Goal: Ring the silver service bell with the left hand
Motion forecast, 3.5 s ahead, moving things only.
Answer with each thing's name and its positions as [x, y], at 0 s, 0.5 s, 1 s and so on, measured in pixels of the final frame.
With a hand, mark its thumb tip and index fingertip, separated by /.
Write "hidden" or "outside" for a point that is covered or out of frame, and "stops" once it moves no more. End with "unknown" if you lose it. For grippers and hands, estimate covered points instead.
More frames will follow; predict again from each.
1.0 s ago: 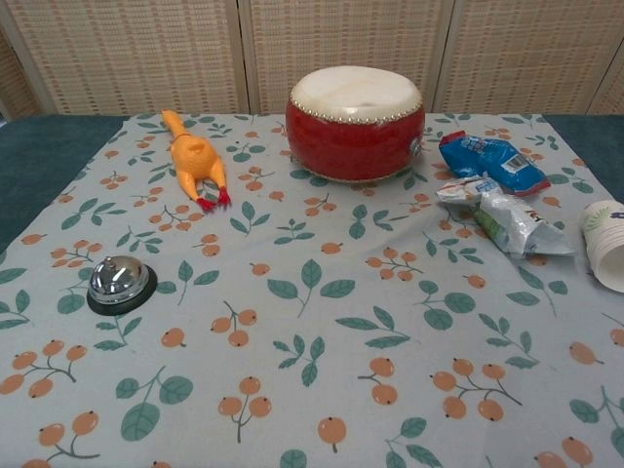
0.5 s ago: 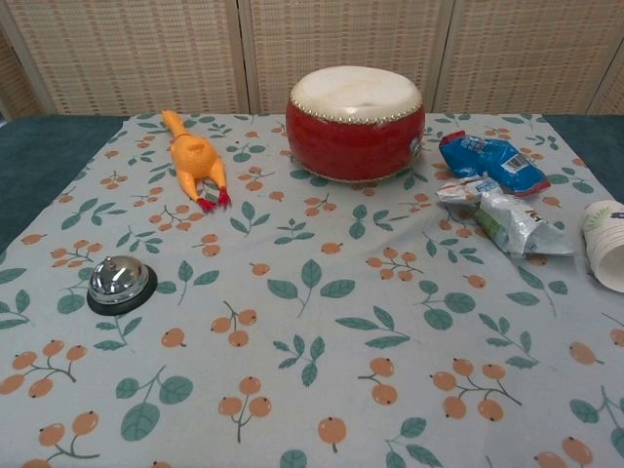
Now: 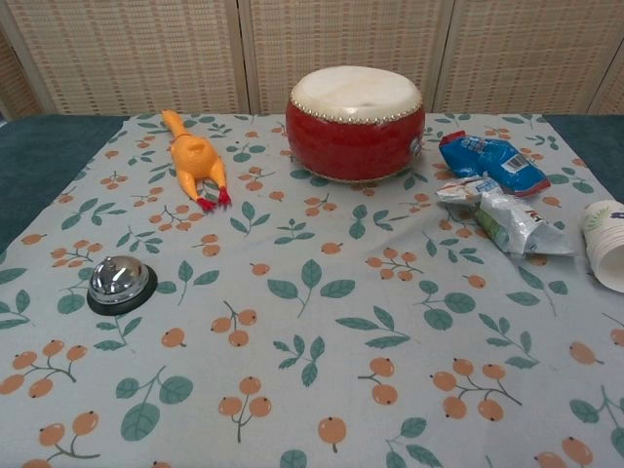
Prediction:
left robot hand: outside [0, 207]/[52, 169] [51, 231]/[115, 196] [90, 264]/[147, 229] [89, 279]/[143, 235] [86, 282]/[143, 240] [74, 283]/[135, 248] outside

